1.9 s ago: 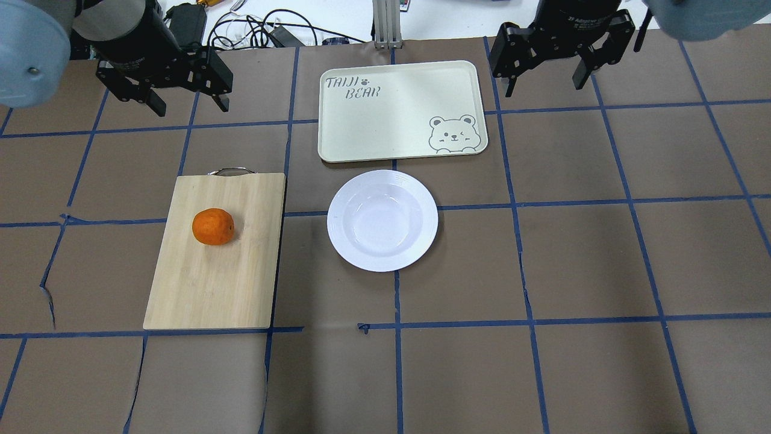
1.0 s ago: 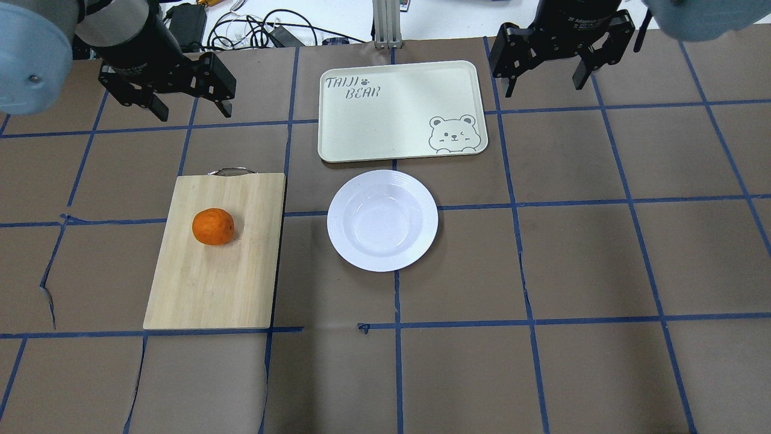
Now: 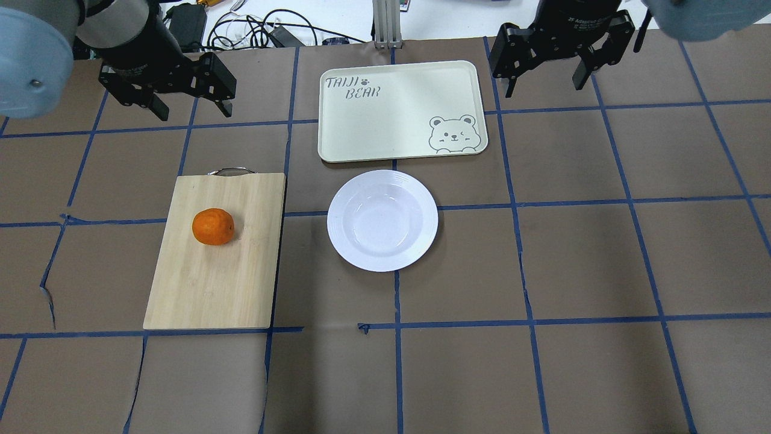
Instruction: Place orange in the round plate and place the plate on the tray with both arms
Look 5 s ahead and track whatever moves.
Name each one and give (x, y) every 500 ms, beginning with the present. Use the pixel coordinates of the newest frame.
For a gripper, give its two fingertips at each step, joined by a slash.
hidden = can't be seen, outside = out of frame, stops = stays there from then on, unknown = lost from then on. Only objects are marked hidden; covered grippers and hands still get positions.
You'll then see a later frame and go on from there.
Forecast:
robot's left gripper: (169, 116)/(227, 112) (168, 113)/(226, 109) (167, 115)/(225, 110) (177, 151)/(231, 146) (162, 187)/(212, 177) (176, 204)/(221, 194) (181, 225)/(225, 218) (187, 229)/(230, 221) (182, 218)/(226, 210) (188, 231)/(231, 223) (194, 232)/(227, 225)

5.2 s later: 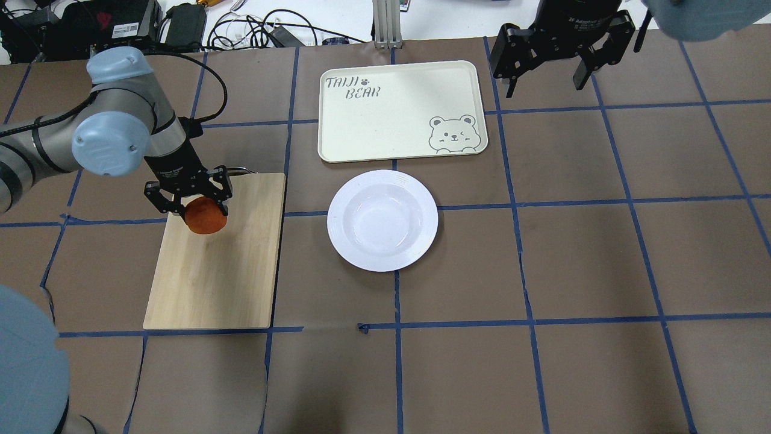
orange: (205, 215) (264, 187) (331, 190) (367, 208) (371, 216) stops
robot's left gripper: (193, 222)/(226, 214) (250, 192)/(281, 178) (327, 199)/(357, 182) (356, 212)/(386, 197) (338, 193)/(379, 175) (227, 124)/(276, 114) (172, 107)/(227, 101) (178, 114)/(234, 106) (189, 133)/(245, 125) (186, 146)/(242, 140) (186, 149)/(242, 144)
robot's right gripper: (509, 92)/(573, 85) (509, 92)/(573, 85) (509, 92)/(573, 85) (516, 91)/(580, 85) (509, 98)/(569, 95) (466, 142)/(514, 145) (423, 185)/(463, 194) (411, 206)/(447, 216) (399, 215)/(434, 225) (401, 222)/(431, 230) (412, 224)/(419, 226)

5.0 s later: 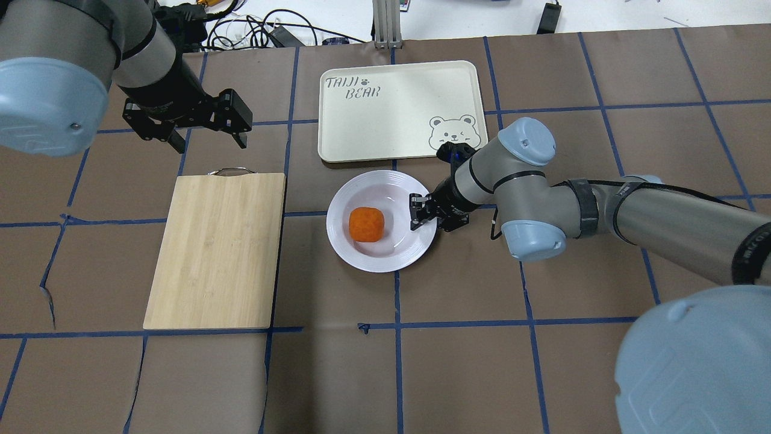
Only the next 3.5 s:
orange: (366, 224) (367, 179) (368, 134) (372, 110) (379, 105) stops
white round plate: (382, 221) (383, 176) (385, 131) (389, 107) (396, 103) stops
robot's right gripper: (411, 225)/(420, 227) (415, 205)/(418, 206) (417, 146)/(419, 148) (415, 113)/(417, 114) (425, 108)/(433, 112) (447, 80)/(480, 89) (470, 75)/(520, 75) (495, 109)/(555, 101)

